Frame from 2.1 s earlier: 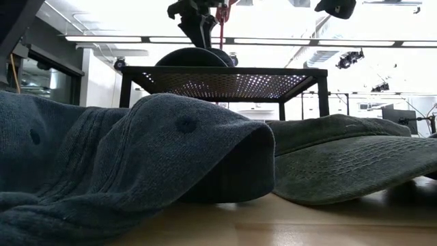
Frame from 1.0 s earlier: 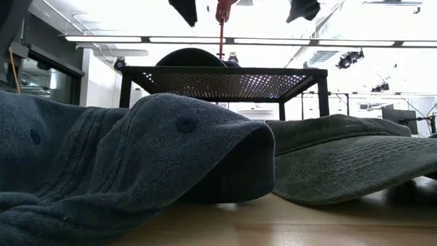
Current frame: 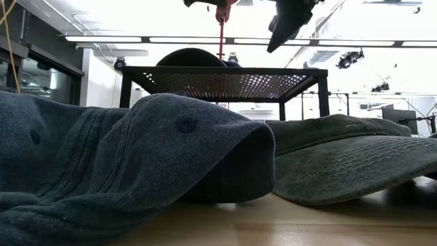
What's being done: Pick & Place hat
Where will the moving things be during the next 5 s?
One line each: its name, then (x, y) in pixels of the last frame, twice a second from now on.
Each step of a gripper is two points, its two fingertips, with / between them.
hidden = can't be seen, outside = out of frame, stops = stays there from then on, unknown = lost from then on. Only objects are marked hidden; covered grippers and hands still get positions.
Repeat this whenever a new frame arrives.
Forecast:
dark baseball cap: (196, 64) (196, 64) (196, 64) (196, 64) (191, 63) (189, 63) stops
robot's left gripper: (221, 9)/outside (173, 15)/(178, 1) (160, 25)/(166, 12) (156, 28)/(164, 17) stops
robot's right gripper: (263, 55)/(263, 55) (246, 59)/(246, 59) (232, 70)/(232, 70) (227, 75)/(227, 75) (219, 79)/(219, 79) (216, 74)/(216, 74) (219, 72)/(219, 72) (230, 68)/(230, 68) (224, 85)/(224, 85) (222, 77)/(222, 77) (263, 53)/(263, 53)

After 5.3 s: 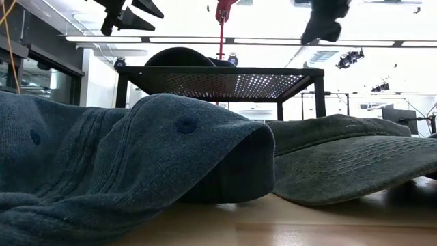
robot's left gripper: (156, 27)/(164, 16) (157, 27)/(164, 15) (160, 23)/(165, 11) (159, 20)/(161, 5) (160, 17)/(162, 2) (160, 15)/outside (158, 19)/(158, 2) stops
robot's right gripper: (298, 47)/(298, 47) (334, 55)/(334, 58) (350, 48)/(355, 58) (378, 52)/(389, 61) outside outside outside outside outside outside outside

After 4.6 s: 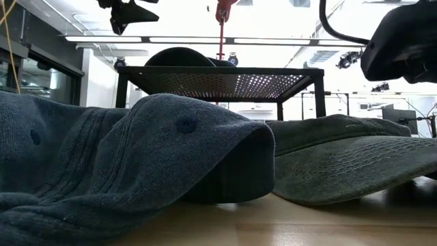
gray-green baseball cap: (435, 159) (435, 159) (432, 155) (412, 105) (404, 54) (361, 11) hidden hidden hidden hidden hidden
robot's left gripper: (158, 17)/(157, 1) (159, 17)/(158, 0) (161, 10)/outside outside outside outside outside outside outside outside outside

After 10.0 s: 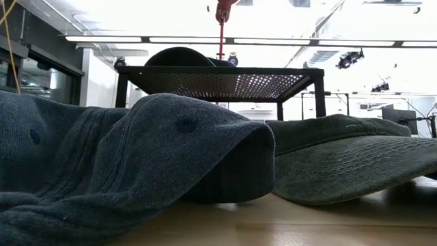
robot's left gripper: outside outside outside outside outside outside outside outside outside outside outside/(173, 3)
robot's right gripper: outside outside outside outside outside outside outside outside (268, 9)/(268, 9) (254, 41)/(254, 41) (255, 59)/(255, 59)

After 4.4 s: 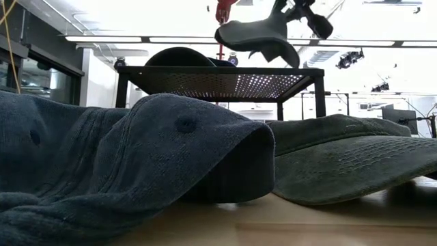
gray-green baseball cap: (260, 38) (261, 46) (263, 54) (263, 60) stops
robot's left gripper: outside outside/(173, 3) outside/(174, 3) outside/(174, 3) outside/(174, 3) outside/(174, 3) outside/(174, 3) outside/(171, 3) (144, 28)/(152, 28) (133, 50)/(142, 47) (124, 80)/(134, 74)
robot's right gripper: (255, 36)/(256, 37) (253, 55)/(253, 55) (259, 65)/(259, 65) (257, 67)/(258, 68) (247, 59)/(253, 64) (246, 49)/(259, 61) (254, 39)/(266, 51) (270, 6)/(279, 23) outside outside outside

